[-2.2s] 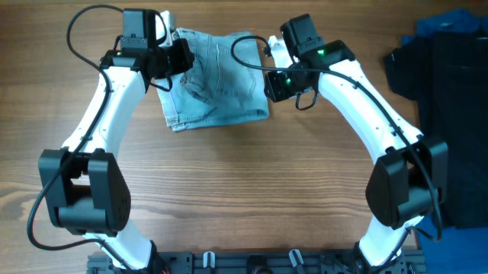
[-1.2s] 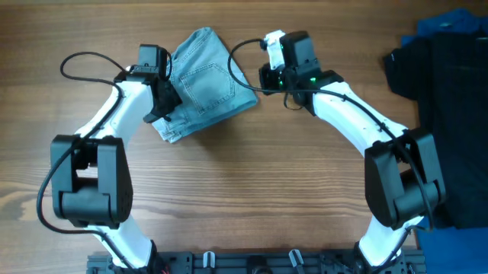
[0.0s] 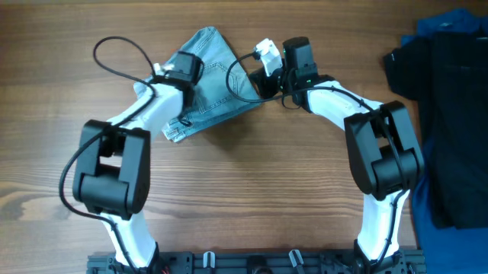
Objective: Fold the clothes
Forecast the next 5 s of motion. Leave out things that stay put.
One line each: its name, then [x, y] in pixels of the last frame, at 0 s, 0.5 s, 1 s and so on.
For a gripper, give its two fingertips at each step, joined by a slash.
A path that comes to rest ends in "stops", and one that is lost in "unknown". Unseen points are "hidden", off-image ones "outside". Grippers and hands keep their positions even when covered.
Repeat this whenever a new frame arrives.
folded light blue denim shorts: [199, 86] [209, 80] [217, 88] [217, 93] [217, 92] [216, 91] [217, 91] [169, 90] [97, 87] stops
robot's left gripper: [171, 108]/[171, 108] [180, 102]/[180, 102] [184, 87]/[184, 87] [179, 52]/[185, 50] [196, 52]/[198, 51] [172, 99]/[173, 99] [213, 78]/[214, 78] [167, 87]/[167, 87] [77, 84]/[77, 84] [123, 63]/[123, 63] [93, 59]/[93, 59]
robot's right gripper: [249, 77]/[250, 77] [238, 88]/[238, 88] [243, 131]/[244, 130] [255, 55]/[256, 55] [256, 62]/[257, 62] [258, 115]/[261, 114] [311, 68]/[343, 72] stops

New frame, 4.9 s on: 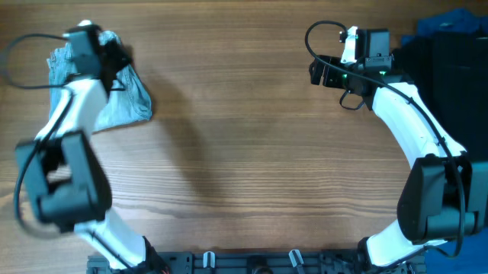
folded light blue denim shorts: [97, 86] [97, 86] [98, 88] [99, 90] [100, 87] [108, 72] stops
robot's left gripper: [121, 53]/[121, 53] [70, 125]/[70, 125] [66, 101]/[66, 101] [73, 114]/[73, 114] [65, 109]/[65, 109] [81, 79]/[82, 79] [48, 58]/[78, 34] stops
robot's right gripper: [311, 68]/[344, 72] [311, 68]/[344, 72] [311, 68]/[344, 72] [311, 67]/[344, 72] [311, 67]/[344, 72] [311, 67]/[344, 72] [311, 67]/[344, 72] [303, 71]/[336, 74] [343, 135]/[388, 118] [348, 133]/[381, 131] [336, 142]/[374, 139]

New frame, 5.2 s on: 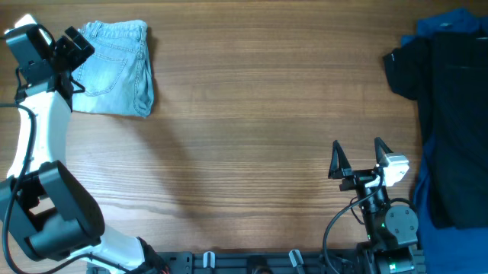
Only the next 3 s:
robot's left gripper: [50, 59]/[80, 36] [56, 71]/[87, 47] [97, 124]/[137, 111] [120, 146]/[155, 138] [122, 148]/[158, 143] [118, 147]/[159, 143] [115, 147]/[157, 143]

